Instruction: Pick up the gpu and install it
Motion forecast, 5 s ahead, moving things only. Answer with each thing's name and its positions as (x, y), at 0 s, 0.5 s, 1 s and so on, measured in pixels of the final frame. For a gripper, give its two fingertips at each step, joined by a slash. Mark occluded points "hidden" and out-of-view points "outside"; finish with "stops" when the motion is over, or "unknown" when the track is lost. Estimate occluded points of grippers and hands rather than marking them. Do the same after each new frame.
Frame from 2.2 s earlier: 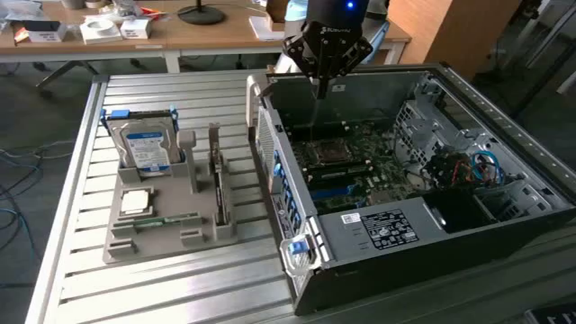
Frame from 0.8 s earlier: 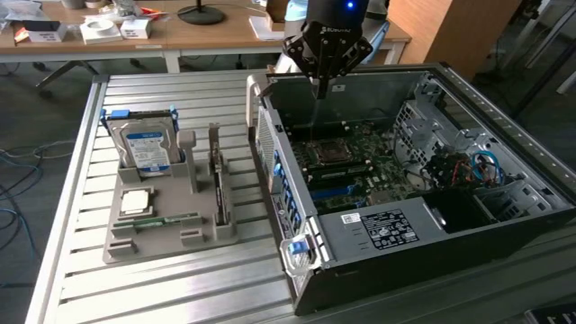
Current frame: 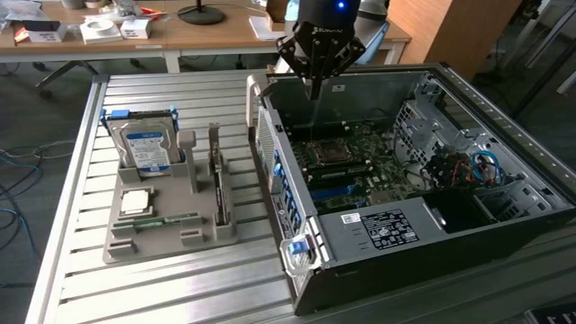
gripper: (313, 96)/(312, 96) (307, 97)/(307, 97) (301, 98)/(301, 98) (296, 98)/(296, 98) (291, 99)/(291, 99) (285, 100)/(285, 100) (279, 100)/(279, 100) (273, 101)/(272, 101) (267, 102)/(266, 102) (259, 103)/(259, 103) (251, 104)/(251, 104)

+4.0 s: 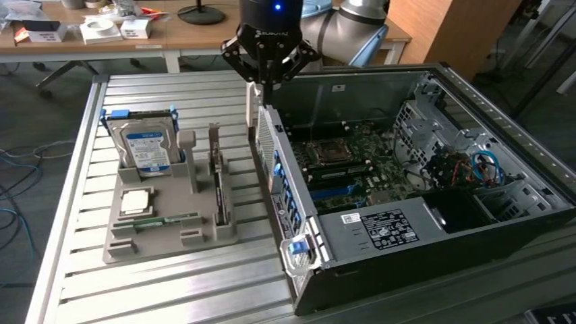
gripper: (267, 102)/(266, 102) (259, 103)/(259, 103) (251, 104)/(251, 104) (243, 105)/(243, 105) (235, 106)/(235, 106) (228, 107)/(228, 107) (222, 108)/(221, 108) (217, 109)/(216, 109) stops

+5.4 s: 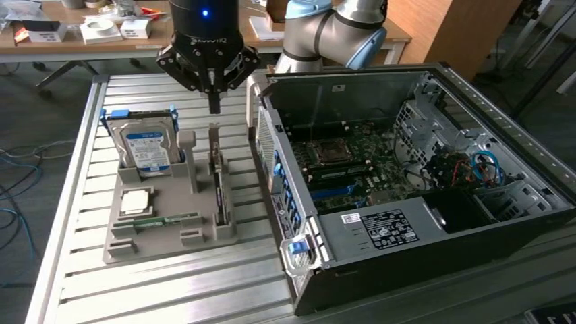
gripper: (215, 112)/(215, 112) (214, 116)/(214, 116) (214, 121)/(213, 121) (213, 123)/(213, 123) (213, 123)/(213, 123) (213, 123)/(213, 123) (214, 123)/(212, 123) (223, 123)/(204, 124) (227, 122)/(199, 124) (227, 127)/(200, 128) (227, 131)/(200, 133)

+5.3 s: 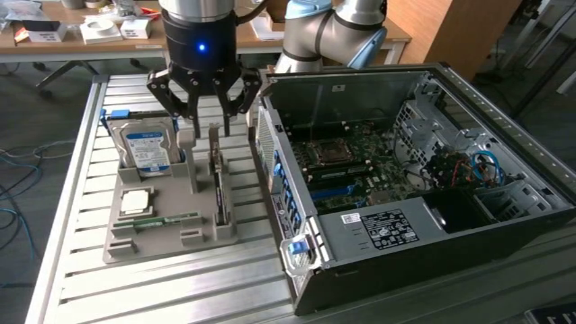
gripper: (226, 134)/(200, 136) (226, 139)/(200, 141) (225, 143)/(200, 145) (224, 147)/(199, 149) (224, 151)/(199, 153) (224, 155)/(199, 158) (224, 159)/(200, 161) (224, 162)/(200, 164) stops

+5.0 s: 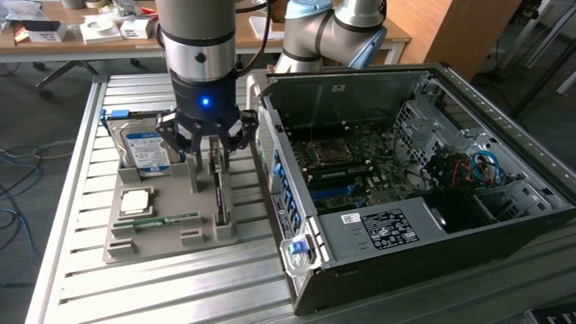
gripper: (227, 166)/(203, 168) (227, 170)/(203, 172) (227, 173)/(204, 175) (228, 174)/(205, 176) (229, 176)/(206, 178) (229, 179)/(206, 182) (231, 180)/(208, 182) (231, 182)/(209, 185) stops

